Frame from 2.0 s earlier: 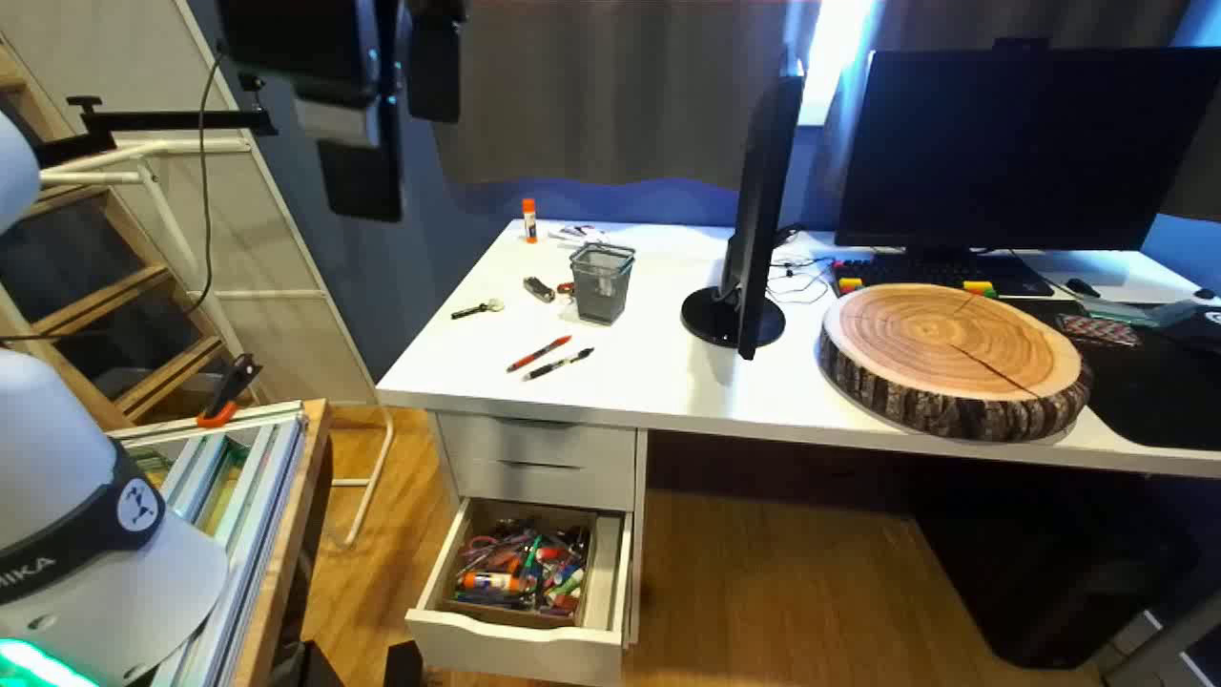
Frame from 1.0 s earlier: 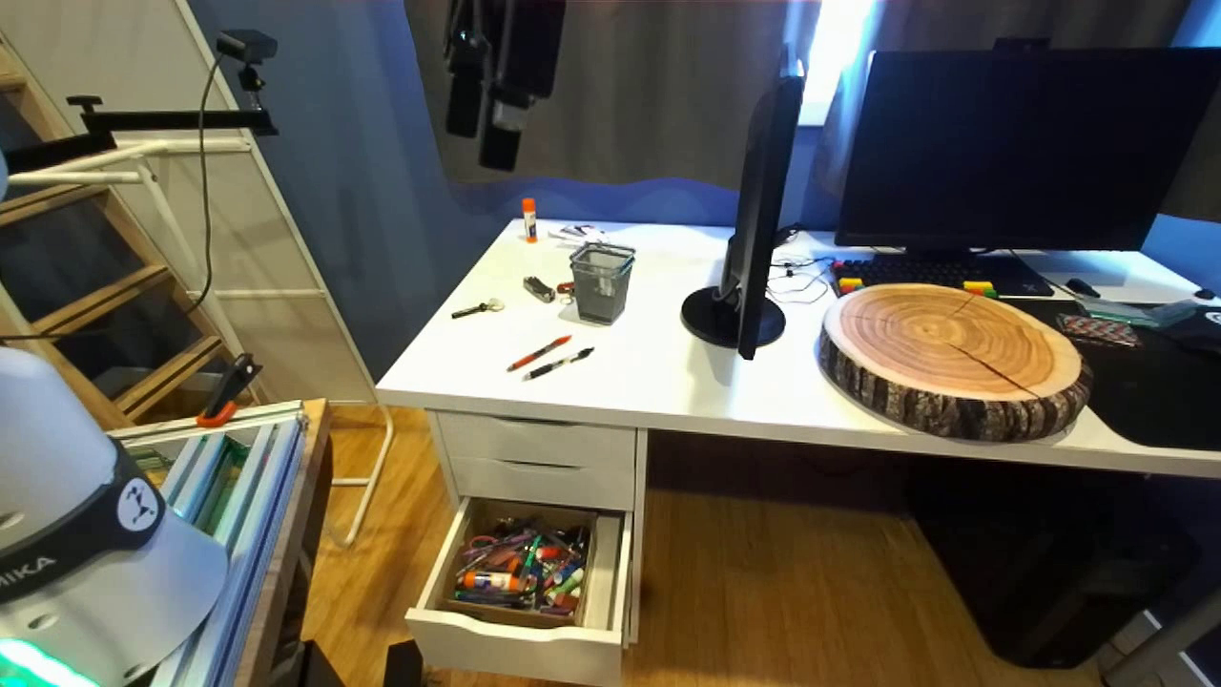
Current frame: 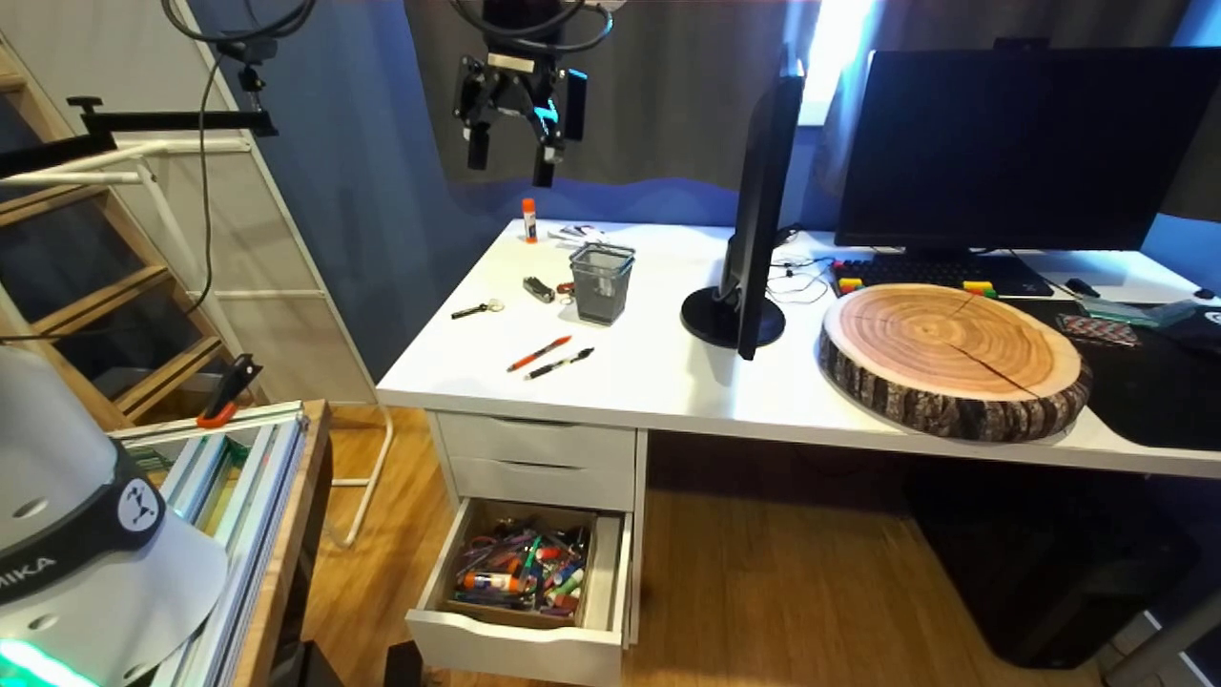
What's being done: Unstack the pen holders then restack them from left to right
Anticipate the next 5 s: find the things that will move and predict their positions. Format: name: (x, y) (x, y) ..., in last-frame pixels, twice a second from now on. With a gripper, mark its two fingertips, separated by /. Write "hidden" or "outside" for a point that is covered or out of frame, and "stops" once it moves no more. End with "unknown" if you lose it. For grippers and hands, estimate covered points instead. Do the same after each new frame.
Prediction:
gripper: (545, 182)/(486, 166) (586, 170)/(527, 157) (585, 181)/(529, 170) (585, 201)/(533, 188) (615, 219)/(564, 210) (629, 235)/(580, 227) (633, 247)/(584, 239) (637, 257)/(592, 250) (626, 261)/(606, 258) (619, 260)/(615, 260) (626, 246)/(623, 246)

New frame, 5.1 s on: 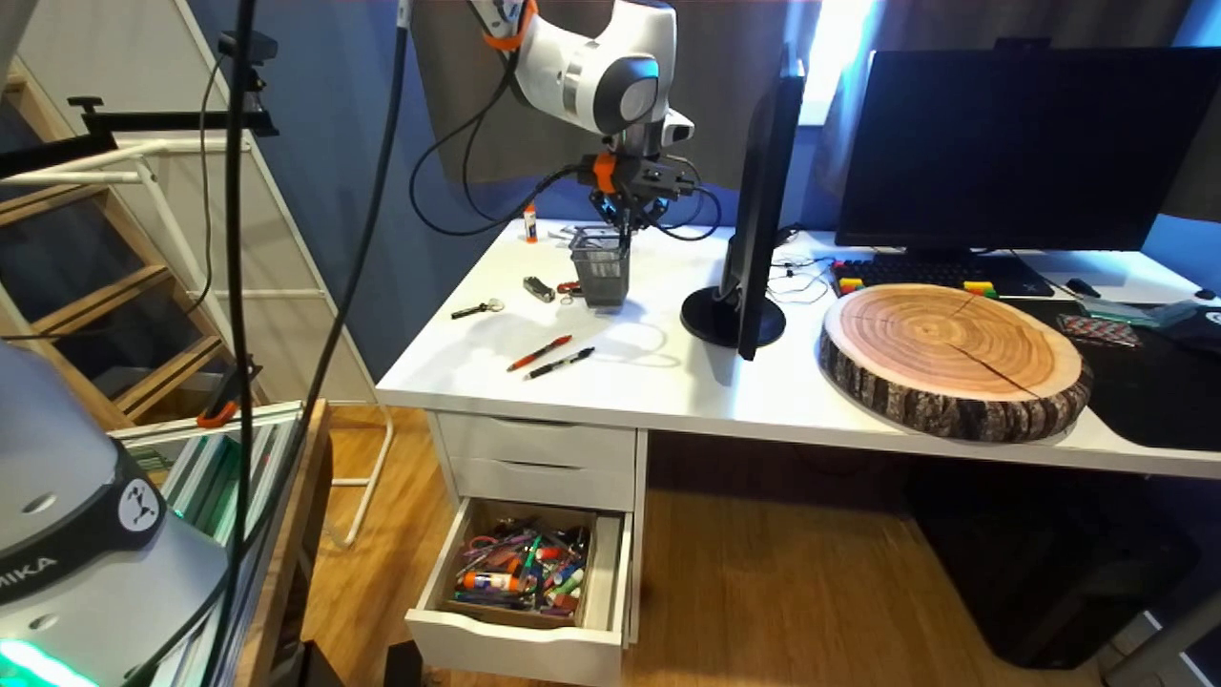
gray mesh pen holder: (601, 263) (589, 269) (582, 269) (600, 231) (606, 224) (611, 221) (614, 242) (616, 273) (617, 302) (620, 319) (622, 332)
gray mesh pen holder: (603, 273) (591, 279) (584, 288) (595, 290) stops
gripper: (627, 244)/(624, 243) (616, 247)/(613, 246) (610, 248)/(607, 247) (629, 214)/(625, 213) (637, 182)/(633, 182) (641, 202)/(637, 201) (631, 227)/(629, 225) (630, 261)/(628, 259) (621, 294)/(620, 291) (619, 311)/(619, 308) (623, 330)/(622, 327)

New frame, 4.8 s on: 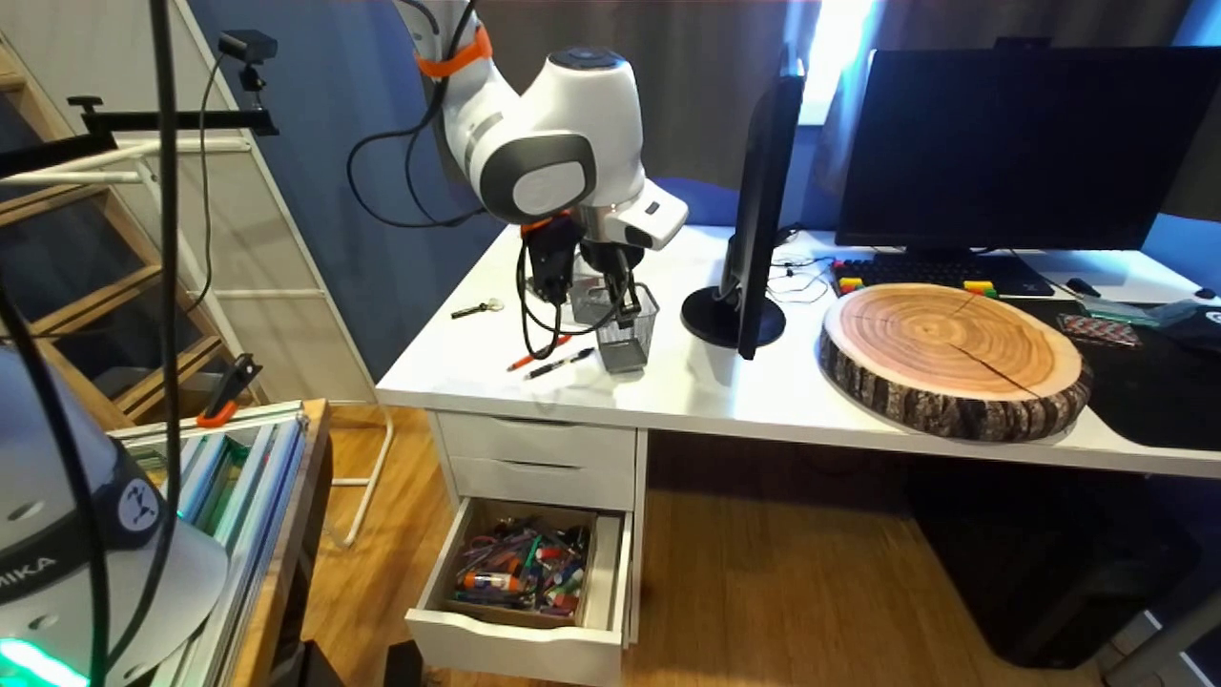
gray mesh pen holder: (595, 290) (595, 290) (595, 290) (595, 290) (595, 290) (595, 290) (595, 290) (595, 290) (595, 290) (600, 287) (616, 267)
gripper: (624, 323)/(623, 320) (627, 333)/(624, 324) (645, 304)/(631, 275) (620, 242)/(590, 215) (603, 226)/(564, 205) (620, 248)/(576, 231) (631, 258)/(586, 244) (641, 271)/(596, 259) (640, 278)/(609, 270) (630, 276)/(624, 275) (642, 251)/(639, 251)

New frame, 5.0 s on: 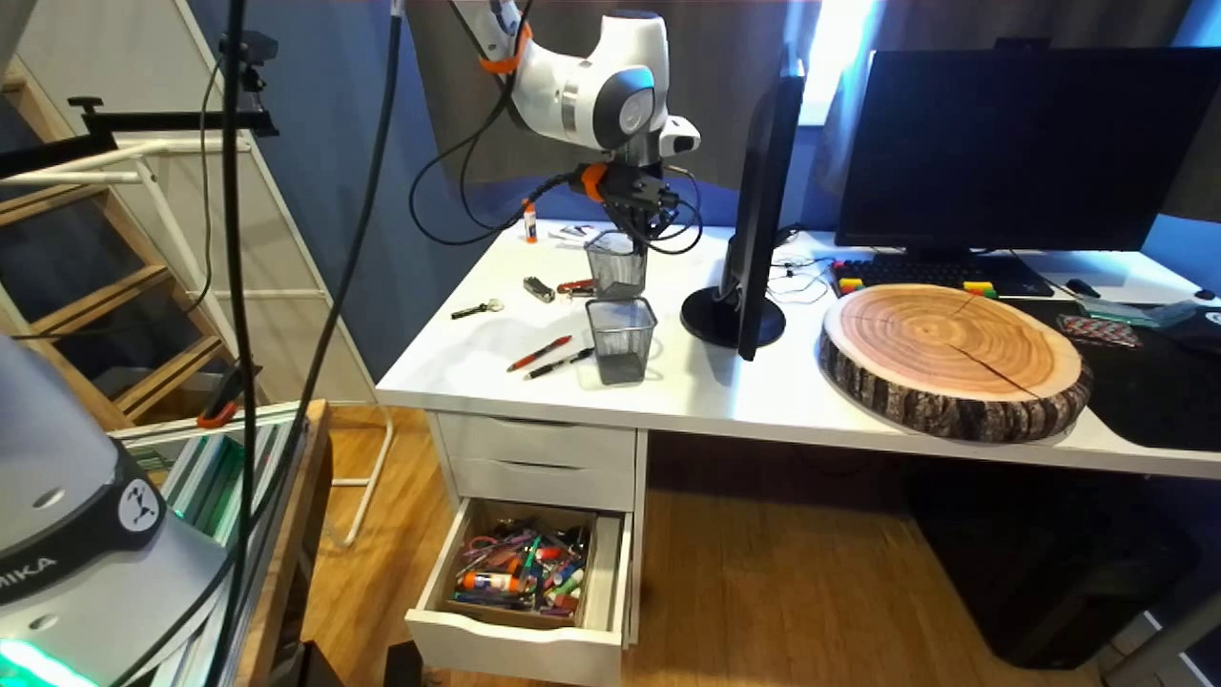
gray mesh pen holder: (616, 267) (620, 245) (618, 236) (612, 248) (617, 258) (622, 265) (619, 274) (616, 284) (615, 296) (619, 312) (623, 328)
gripper: (642, 251)/(639, 251) (655, 213)/(652, 212) (636, 213)/(634, 212) (624, 231)/(623, 229) (627, 245)/(626, 242) (627, 256)/(627, 253) (625, 264)/(624, 262) (622, 271)/(621, 268) (618, 282)/(618, 280) (619, 288)/(618, 284) (625, 292)/(618, 268)

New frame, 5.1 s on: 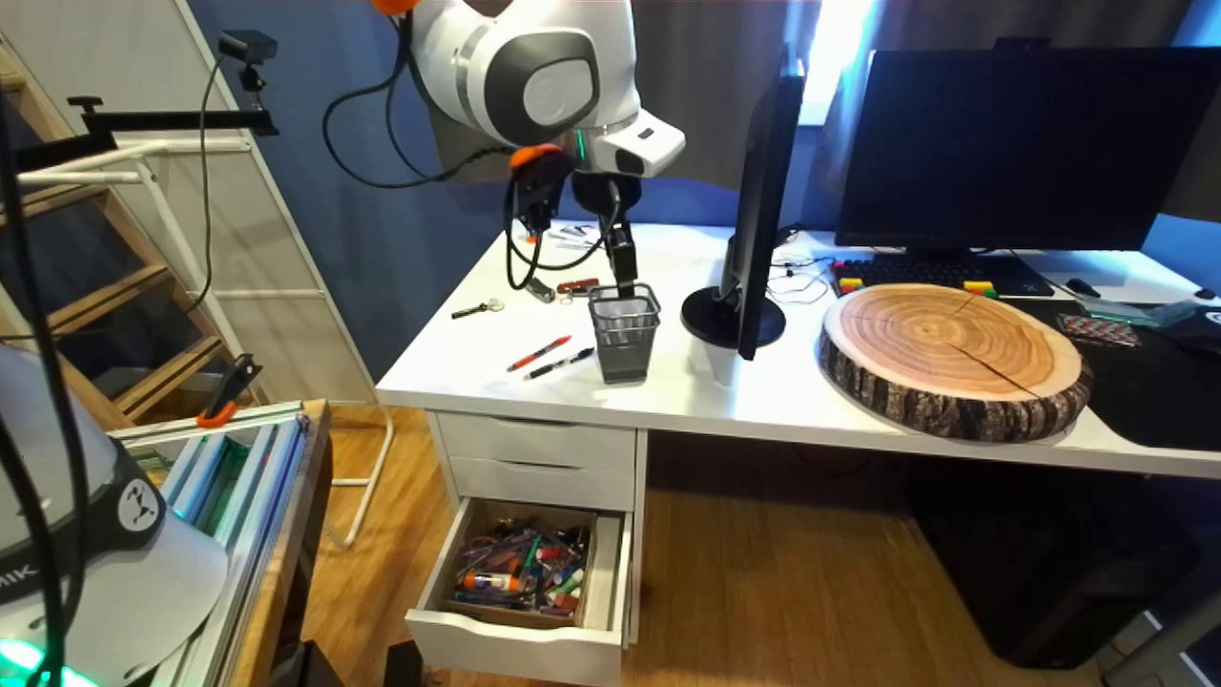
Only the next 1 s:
gripper: (626, 292)/(618, 265) (633, 265)/(619, 230) (618, 240)/(605, 206)

